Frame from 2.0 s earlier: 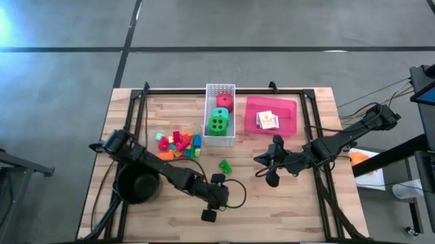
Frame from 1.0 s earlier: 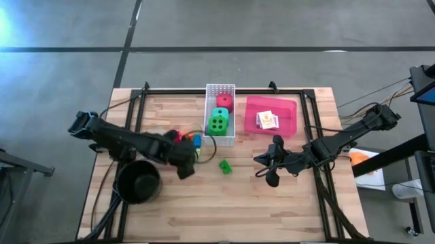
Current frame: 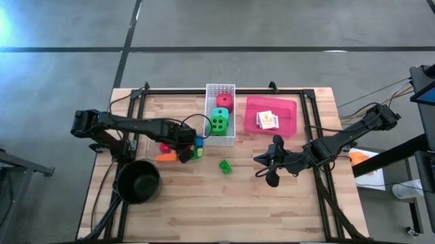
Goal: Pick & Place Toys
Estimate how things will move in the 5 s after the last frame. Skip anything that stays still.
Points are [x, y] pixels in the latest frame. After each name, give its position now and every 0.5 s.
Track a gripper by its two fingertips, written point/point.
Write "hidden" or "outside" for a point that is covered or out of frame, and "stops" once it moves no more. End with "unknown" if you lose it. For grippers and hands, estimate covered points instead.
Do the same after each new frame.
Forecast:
robot's left gripper: [180, 144]/[182, 146] [180, 144]/[182, 147] [176, 146]/[179, 148] [176, 145]/[180, 149] [177, 145]/[181, 149] [177, 145]/[181, 149] [182, 144]/[186, 148] [200, 160]/[201, 164] [209, 164]/[209, 167] [222, 177]/[222, 181] [228, 174]/[227, 184]

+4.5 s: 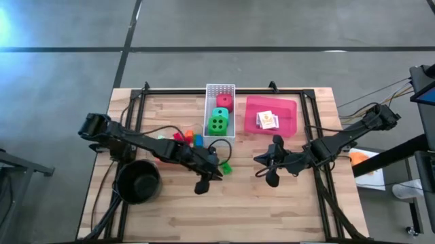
green toy brick: [225, 166] hidden hidden hidden hidden [225, 166] [225, 166] [223, 164] [211, 154] [199, 144] [195, 147]
robot's left gripper: [222, 177]/[222, 181] [228, 174]/[227, 184] [232, 173]/[230, 186] [232, 170]/[229, 182] [231, 165]/[228, 178] [230, 162]/[228, 174] [226, 164]/[225, 175] [225, 167]/[224, 174] [225, 167]/[224, 174] [203, 143]/[206, 150] [188, 137]/[193, 141]

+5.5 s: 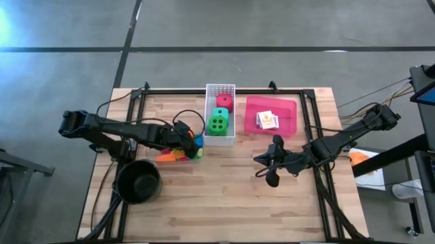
robot's left gripper: [187, 138]/[193, 142] [188, 139]/[194, 143] [188, 140]/[193, 144] [186, 141]/[196, 148] [186, 140]/[198, 149] [192, 149]/[194, 152] [188, 150]/[188, 151] [180, 155]/[180, 156] [173, 154]/[172, 156] [173, 161]/[172, 162] [173, 160]/[172, 162]
robot's right gripper: [254, 159]/[254, 159] [254, 159]/[254, 159] [254, 159]/[254, 159] [254, 159]/[254, 159] [254, 159]/[254, 159] [254, 159]/[254, 159] [254, 159]/[254, 159] [259, 153]/[259, 153] [277, 155]/[277, 155] [280, 157]/[280, 157] [279, 160]/[279, 160]

